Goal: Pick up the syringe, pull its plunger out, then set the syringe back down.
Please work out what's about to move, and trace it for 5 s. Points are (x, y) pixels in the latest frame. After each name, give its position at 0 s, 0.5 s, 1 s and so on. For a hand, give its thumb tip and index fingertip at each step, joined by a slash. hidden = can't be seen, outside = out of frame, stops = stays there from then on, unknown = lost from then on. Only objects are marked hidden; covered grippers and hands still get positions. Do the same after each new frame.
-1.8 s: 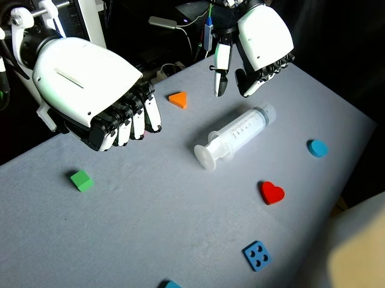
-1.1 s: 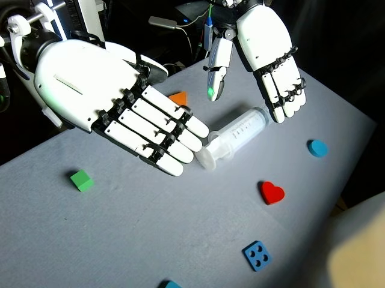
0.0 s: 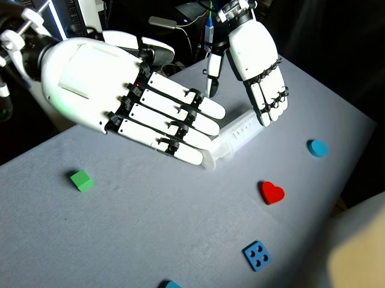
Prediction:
left robot hand: (173, 54)/(223, 114) (165, 71)/(214, 127) (164, 75)/(212, 131) (164, 79)/(211, 134) (164, 80)/(211, 136) (164, 79)/(210, 136) (164, 78)/(210, 135) (165, 76)/(210, 134) (165, 74)/(210, 133) (158, 90)/(207, 143) (146, 119)/(200, 160)
right robot hand: (209, 97)/(265, 125) (209, 110)/(258, 136) (208, 114)/(256, 140) (208, 119)/(256, 144) (210, 126)/(256, 150) (212, 130)/(256, 155) (214, 131)/(255, 156) (212, 129)/(246, 156) (209, 128)/(237, 156) (212, 126)/(238, 155) (218, 124)/(246, 155)

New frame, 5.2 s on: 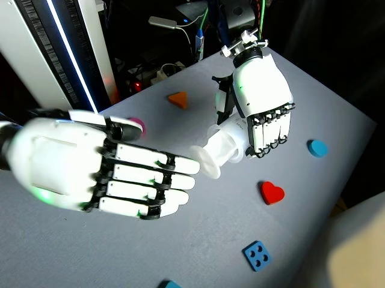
large clear plastic syringe: (242, 131) (241, 130) (241, 130) (241, 129) (243, 128) (243, 127) (245, 127) (244, 127) (241, 128) (236, 131) (230, 135)
left robot hand: (141, 130)/(198, 167) (152, 130)/(212, 162) (173, 142)/(233, 175) (187, 145)/(245, 175) (198, 145)/(255, 174) (202, 145)/(257, 174) (203, 144)/(252, 170) (203, 143)/(245, 166) (199, 142)/(241, 166) (192, 141)/(230, 162) (180, 151)/(218, 173)

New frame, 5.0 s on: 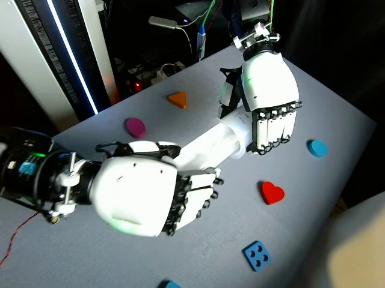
large clear plastic syringe: (230, 135) (227, 138) (226, 140) (226, 142) (228, 142) (238, 143) (233, 144) (226, 143) (222, 145) (218, 147) (214, 149)
left robot hand: (180, 151)/(218, 173) (173, 159)/(208, 181) (167, 166)/(200, 189) (166, 170)/(196, 193) (167, 169)/(201, 198) (176, 160)/(229, 224) (162, 128)/(222, 205) (150, 117)/(209, 188) (149, 123)/(201, 182) (150, 120)/(200, 180) (151, 118)/(199, 178)
right robot hand: (221, 118)/(250, 150) (225, 118)/(253, 149) (228, 118)/(256, 148) (230, 118)/(259, 148) (231, 118)/(261, 147) (239, 118)/(271, 144) (233, 119)/(263, 145) (224, 123)/(250, 147) (218, 128)/(244, 152) (215, 131)/(239, 156) (213, 134)/(235, 160)

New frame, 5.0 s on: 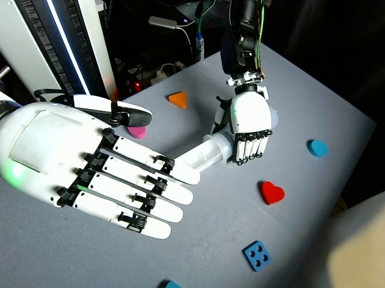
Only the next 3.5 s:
large clear plastic syringe: (214, 149) (215, 149) (212, 160) (208, 159) stops
left robot hand: (151, 118)/(199, 178) (153, 119)/(200, 179) (153, 121)/(200, 184) (153, 121)/(200, 183) (153, 121)/(200, 184) (153, 122)/(199, 184) (148, 146)/(166, 175) (147, 151)/(149, 169)
right robot hand: (213, 134)/(235, 160) (213, 134)/(235, 161) (202, 142)/(243, 178) (197, 137)/(244, 177) (210, 132)/(264, 168) (220, 128)/(288, 155) (244, 124)/(276, 130) (251, 124)/(266, 121)

